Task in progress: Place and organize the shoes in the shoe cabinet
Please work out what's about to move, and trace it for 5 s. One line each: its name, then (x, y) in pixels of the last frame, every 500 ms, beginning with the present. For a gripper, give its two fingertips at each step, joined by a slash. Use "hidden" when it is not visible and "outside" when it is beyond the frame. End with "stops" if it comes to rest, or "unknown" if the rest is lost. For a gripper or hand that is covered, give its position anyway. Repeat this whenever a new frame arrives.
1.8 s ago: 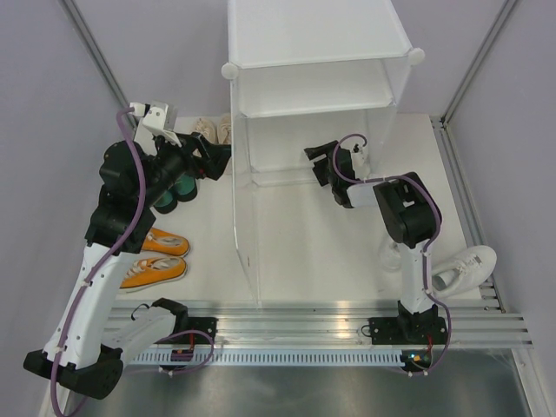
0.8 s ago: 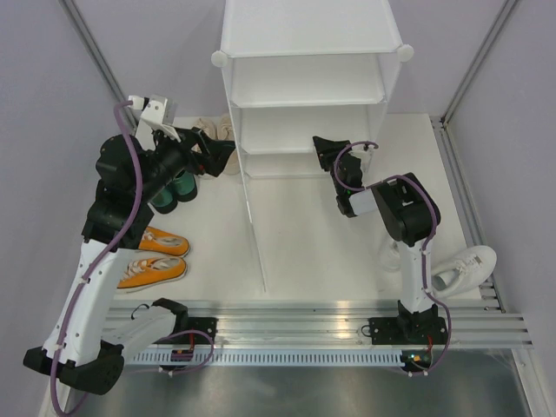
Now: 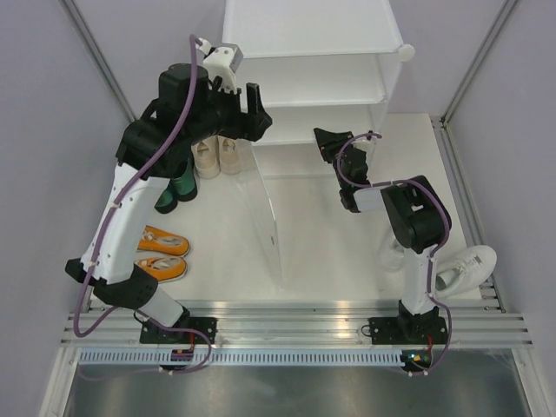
white shoe cabinet: (309, 88) (309, 88) (309, 88) (309, 88) (309, 88) (311, 89) (313, 89) (314, 89) (314, 91) (314, 91) (321, 91)
translucent cabinet door: (255, 184) (215, 188) (206, 189) (206, 189) (206, 189) (204, 189) (204, 189) (204, 189) (218, 192) (232, 193) (236, 193)
robot's left gripper: (240, 114)/(268, 120) (210, 120)/(210, 120) (209, 119)/(209, 119) (210, 115)/(210, 115) (210, 112)/(210, 112) (212, 116)/(212, 116) (214, 118)/(214, 118) (213, 117)/(213, 117) (218, 119)/(226, 121) (225, 124)/(245, 131) (226, 119)/(226, 119)
robot's right gripper: (316, 129)/(318, 133) (316, 128)/(318, 132) (316, 126)/(318, 130) (311, 126)/(313, 130) (286, 132)/(289, 135) (258, 143)/(259, 145) (250, 123)/(250, 125) (260, 131)/(264, 138) (329, 153)/(339, 160) (377, 189)/(398, 204) (379, 213)/(403, 228)

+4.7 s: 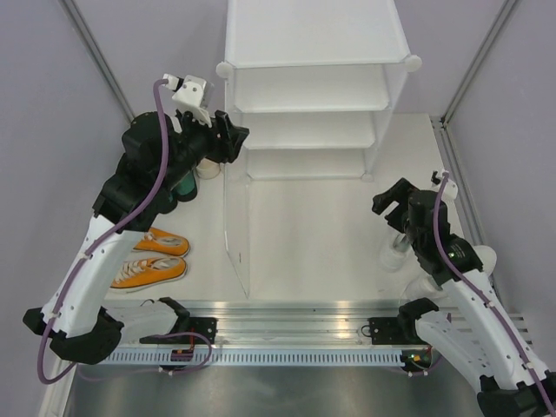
white shoe cabinet: (314, 91) (326, 90) stops
white sneaker: (408, 234) (408, 234) (404, 232) (370, 220) (313, 196) (285, 175) (281, 180) (281, 178) (281, 171) (281, 164) (281, 157)
robot's left gripper: (228, 123)/(249, 131) (231, 115)/(231, 115) (234, 116)/(234, 116) (233, 119)/(233, 119) (233, 119)/(233, 119) (234, 120)/(234, 120) (234, 119)/(234, 119) (233, 119)/(233, 119) (234, 120)/(234, 120) (240, 145)/(240, 145) (239, 149)/(239, 149)
robot's right gripper: (376, 198)/(398, 212) (382, 223)/(407, 238) (384, 236)/(391, 239) (359, 221)/(359, 221) (307, 205)/(307, 205) (277, 181)/(277, 181) (261, 171)/(284, 163) (282, 188)/(294, 184) (276, 232)/(286, 228) (264, 189)/(274, 187) (268, 180)/(278, 178)

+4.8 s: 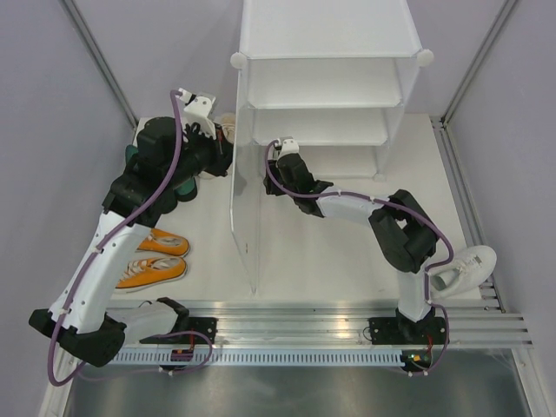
white sneaker: (281, 159) (281, 155) (281, 148) stops
white sneaker: (457, 272) (457, 272) (457, 272) (457, 272) (457, 272) (457, 272) (457, 272) (457, 272) (457, 271) (424, 255) (357, 235)
robot's left gripper: (240, 149)/(240, 149) (238, 149)/(238, 149) (238, 151)/(238, 151) (226, 148)/(244, 155) (197, 151)/(227, 162) (198, 182)/(227, 189) (194, 184)/(224, 190) (203, 187)/(231, 196) (206, 189)/(235, 199) (203, 189)/(233, 197) (197, 187)/(228, 194)
robot's right gripper: (266, 180)/(276, 178) (268, 179)/(277, 176) (270, 172)/(281, 169) (280, 174)/(299, 170) (352, 184)/(379, 193) (409, 228)/(432, 251) (409, 240)/(428, 265) (423, 253)/(440, 278) (429, 269)/(440, 280) (408, 252)/(408, 252) (344, 244)/(344, 244)

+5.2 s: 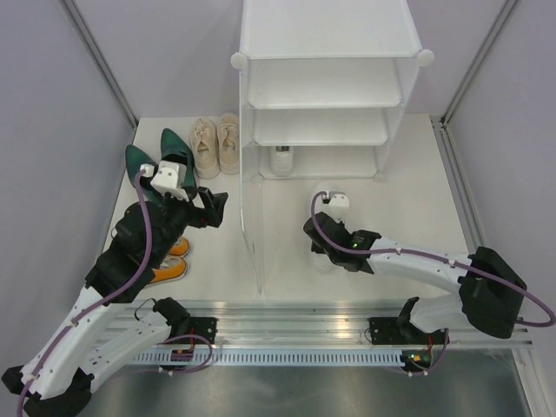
white sneaker: (326, 228) (312, 191) (310, 172) (309, 168) (309, 168) (309, 168) (309, 167) (310, 155) (311, 150) stops
robot's left gripper: (195, 187)/(226, 193) (195, 187)/(226, 193) (195, 187)/(226, 193) (196, 187)/(227, 193) (196, 187)/(228, 193) (196, 187)/(228, 193) (196, 186)/(227, 193) (196, 186)/(228, 193) (196, 186)/(228, 193) (193, 185)/(226, 191) (178, 187)/(213, 185)
robot's right gripper: (317, 236)/(317, 236) (307, 202)/(307, 202) (302, 171)/(302, 171) (300, 169)/(303, 169) (292, 162)/(311, 162) (306, 176)/(314, 176) (303, 202)/(308, 202) (304, 178)/(309, 178) (304, 175)/(309, 175) (302, 175)/(316, 175) (309, 202)/(324, 201)

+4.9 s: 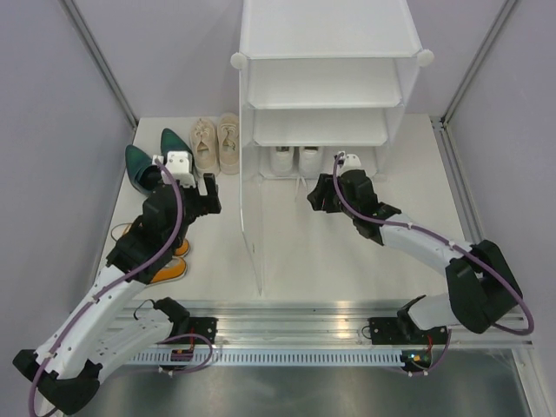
green loafer: (179, 166) (179, 166) (179, 166) (179, 166) (179, 166) (179, 166) (179, 166) (178, 164) (163, 120) (170, 85) (168, 100)
green loafer: (150, 179) (150, 179) (150, 179) (150, 179) (150, 179) (150, 179) (150, 179) (151, 180) (143, 148) (145, 106) (147, 114)
robot's left gripper: (181, 186)/(215, 186) (158, 185)/(189, 174) (150, 168)/(176, 154) (163, 181)/(184, 168) (166, 183)/(184, 169) (156, 177)/(175, 161) (165, 184)/(176, 174) (171, 183)/(172, 182) (158, 156)/(158, 155) (143, 85)/(144, 85) (164, 128)/(165, 128)
robot's right gripper: (309, 197)/(324, 196) (315, 218)/(330, 216) (316, 229)/(331, 226) (316, 234)/(331, 231) (316, 234)/(330, 231) (316, 234)/(330, 231) (316, 236)/(330, 233) (316, 230)/(330, 227) (324, 231)/(338, 227) (343, 219)/(358, 216) (361, 213)/(378, 211)

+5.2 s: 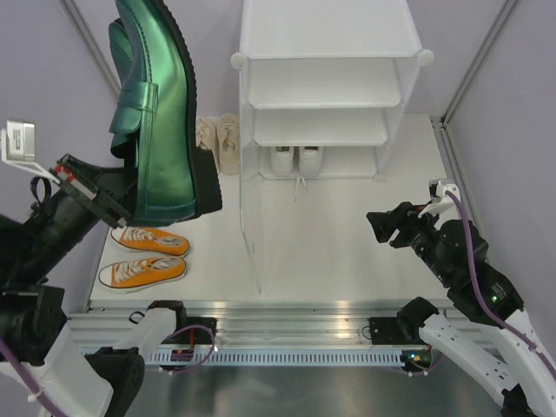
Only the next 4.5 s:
translucent cabinet door: (251, 187) (251, 187) (251, 187) (251, 187) (281, 182) (319, 173) (329, 164) (334, 154) (338, 142) (340, 139)
green loafer: (167, 106) (176, 153) (196, 161) (194, 144) (225, 134) (276, 157) (318, 224) (345, 259) (385, 256) (418, 246)
green loafer: (148, 117) (163, 166) (186, 176) (186, 161) (215, 160) (259, 186) (287, 233) (311, 252) (351, 247) (384, 236)
robot's left gripper: (166, 166)/(166, 166) (180, 240)/(180, 240) (194, 203)/(194, 203) (194, 185)/(194, 185) (222, 157)/(222, 157) (275, 198)/(275, 198) (299, 262)/(300, 262) (303, 286)/(304, 286) (348, 267)/(349, 267) (384, 257)/(384, 258)
robot's right gripper: (368, 213)/(385, 211) (369, 213)/(384, 211) (371, 203)/(387, 201) (360, 190)/(378, 189) (348, 174)/(367, 173) (369, 162)/(391, 163) (432, 121)/(470, 134) (442, 119)/(484, 133) stops

